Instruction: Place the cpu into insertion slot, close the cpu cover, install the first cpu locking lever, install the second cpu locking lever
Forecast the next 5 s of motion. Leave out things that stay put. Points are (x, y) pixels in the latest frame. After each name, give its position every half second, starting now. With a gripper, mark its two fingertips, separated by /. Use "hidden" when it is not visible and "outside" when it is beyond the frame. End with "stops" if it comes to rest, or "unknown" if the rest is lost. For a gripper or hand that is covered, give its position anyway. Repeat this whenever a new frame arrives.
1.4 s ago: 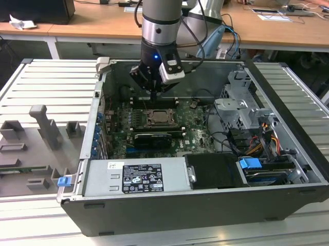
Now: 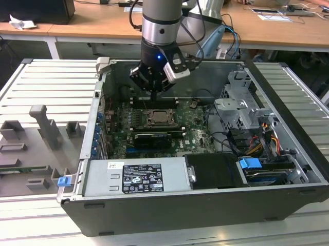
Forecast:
first metal cpu locking lever: (144, 104) (144, 104) (144, 104) (144, 104) (144, 104) (144, 104) (144, 104) (146, 104) (148, 103) (155, 105) (157, 105)
gripper: (153, 103)/(153, 103) (151, 103)/(150, 103) (146, 104)/(146, 104) (143, 103)/(142, 103) (138, 103)/(138, 103) (138, 101)/(138, 101) (137, 100)/(137, 100) (138, 99)/(138, 99) (145, 99)/(145, 99) (152, 100)/(151, 100) (154, 99)/(154, 99)

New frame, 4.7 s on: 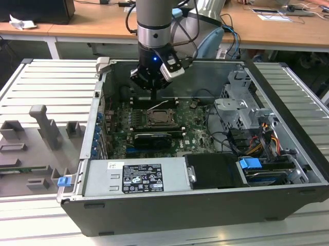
gripper: (153, 100)/(153, 100) (155, 100)/(154, 100) (156, 102)/(156, 102) (159, 103)/(159, 103) (161, 104)/(161, 104) (162, 105)/(162, 105) (165, 106)/(165, 106) stops

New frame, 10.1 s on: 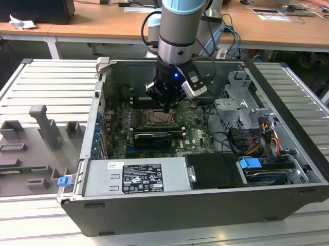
gripper: (166, 113)/(166, 113) (166, 114)/(166, 114) (166, 115)/(166, 115) (166, 115)/(166, 115) (166, 116)/(166, 116) (166, 117)/(166, 117) (166, 119)/(166, 119) (166, 119)/(166, 119) (164, 120)/(164, 120) (161, 121)/(161, 121) (155, 121)/(155, 121)

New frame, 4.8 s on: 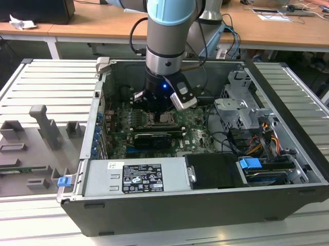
gripper: (157, 121)/(157, 121) (153, 121)/(153, 122) (148, 124)/(147, 124) (148, 125)/(148, 125) (148, 125)/(148, 125) (149, 127)/(149, 127) (149, 128)/(149, 128) (149, 128)/(149, 128) (148, 127)/(148, 127) stops

